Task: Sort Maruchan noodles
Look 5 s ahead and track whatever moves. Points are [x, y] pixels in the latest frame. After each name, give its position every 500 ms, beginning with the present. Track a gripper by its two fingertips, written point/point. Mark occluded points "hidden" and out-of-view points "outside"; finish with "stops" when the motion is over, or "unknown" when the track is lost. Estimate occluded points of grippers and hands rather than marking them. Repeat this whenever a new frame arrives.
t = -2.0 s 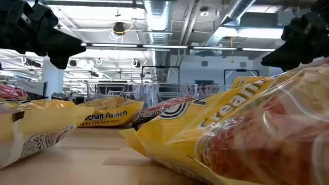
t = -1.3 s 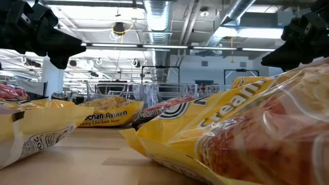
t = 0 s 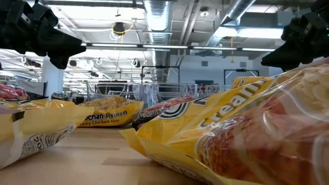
robot's left gripper: [85, 48]/[81, 43] [85, 48]/[81, 43] [85, 47]/[82, 40] [88, 42]/[86, 33] [89, 51]/[88, 44] [85, 49]/[82, 40] [81, 52]/[71, 29] [82, 18]/outside [93, 9]/outside [96, 22]/[89, 2] [106, 33]/[102, 15]

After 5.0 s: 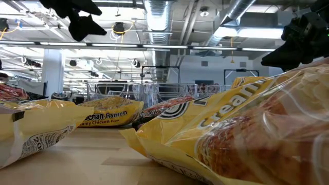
yellow Maruchan ramen packet: [108, 112] [108, 112] [109, 112] [113, 112] [117, 112] [118, 112] [117, 112] [127, 81] [136, 57] [132, 57] [129, 65]
black and red noodle packet: [167, 114] [167, 114] [167, 114] [168, 114] [169, 115] [169, 115] [171, 116] [173, 117] stops
robot's left gripper: [106, 33]/[102, 15] [116, 48]/[114, 31] [115, 67]/[114, 53] [109, 93]/[106, 83] [109, 117]/[108, 115] [105, 122]/[105, 122] [107, 115]/[107, 115] [132, 70]/[132, 70] [141, 43]/[141, 43] [131, 52]/[131, 52] [132, 59]/[132, 59]
robot's right gripper: [261, 61]/[260, 65] [261, 61]/[260, 65] [261, 61]/[260, 65] [261, 61]/[260, 65] [261, 61]/[260, 65] [261, 61]/[260, 65] [261, 62]/[260, 65] [263, 67]/[262, 71] stops

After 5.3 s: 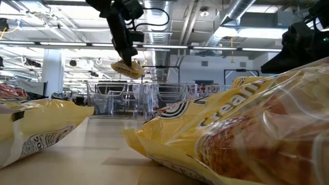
yellow Maruchan ramen packet: [128, 69] [129, 82] [127, 90] [127, 95] [126, 101] [126, 104] stops
robot's left gripper: [132, 66]/[132, 66] [132, 78]/[132, 78] [130, 86]/[130, 86] [130, 88]/[130, 88] [125, 92]/[127, 94] [124, 98]/[126, 99] [126, 81]/[128, 80] [130, 68]/[133, 65] [136, 63]/[138, 59] [141, 59]/[143, 55] [141, 60]/[143, 56]
robot's right gripper: [260, 69]/[261, 72] [259, 69]/[260, 73] [259, 70]/[260, 73] [259, 69]/[260, 73] [259, 69]/[260, 73] [259, 69]/[260, 73] [256, 60]/[257, 65] [253, 42]/[254, 48] outside outside outside

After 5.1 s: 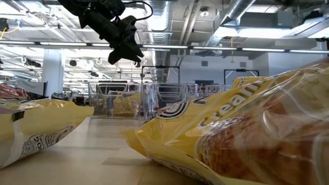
yellow Maruchan ramen packet: [248, 131] [248, 131] [248, 131] [248, 131] [248, 131] [247, 131] [247, 131] [241, 130] [235, 130] stops
blue, red and yellow noodle packet: hidden hidden hidden hidden hidden hidden hidden hidden hidden [296, 48] [248, 57]
robot's right gripper: outside outside outside outside outside outside outside outside outside [298, 42]/[298, 42] [248, 52]/[248, 52]

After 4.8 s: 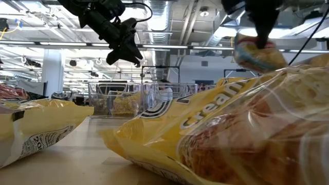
blue, red and yellow noodle packet: [260, 55] [230, 60] [214, 63] [214, 79] hidden hidden hidden hidden hidden hidden hidden
robot's left gripper: [140, 62]/[142, 58] [138, 63]/[141, 59] [138, 64]/[140, 60] [137, 65]/[140, 62] [137, 65]/[140, 62] [137, 65]/[140, 62] [137, 65]/[140, 62] [137, 65]/[141, 60] [150, 48]/[153, 38] [164, 18]/[165, 4] [168, 2]/outside
robot's right gripper: [261, 49]/[261, 49] [232, 56]/[232, 56] [215, 61]/[215, 61] [217, 78]/[217, 78] [217, 93]/[217, 93] [217, 97]/[217, 96] [217, 96]/[218, 93] [214, 70]/[215, 68] [213, 34]/[216, 34] [217, 13]/[220, 14] [213, 7]/[216, 9]

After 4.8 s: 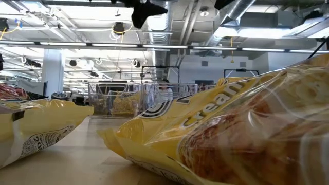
robot's left gripper: [167, 7]/outside outside [174, 23]/[173, 7] [181, 61]/[181, 50] [184, 87]/[187, 83] [182, 113]/[184, 113] [175, 122]/[176, 122] [172, 99]/[172, 99] [160, 52]/[160, 52] [155, 24]/[155, 24] [156, 22]/[156, 22]
robot's right gripper: [215, 9]/[218, 10] [208, 0]/[212, 3] outside outside outside outside outside outside outside outside outside/[185, 14]

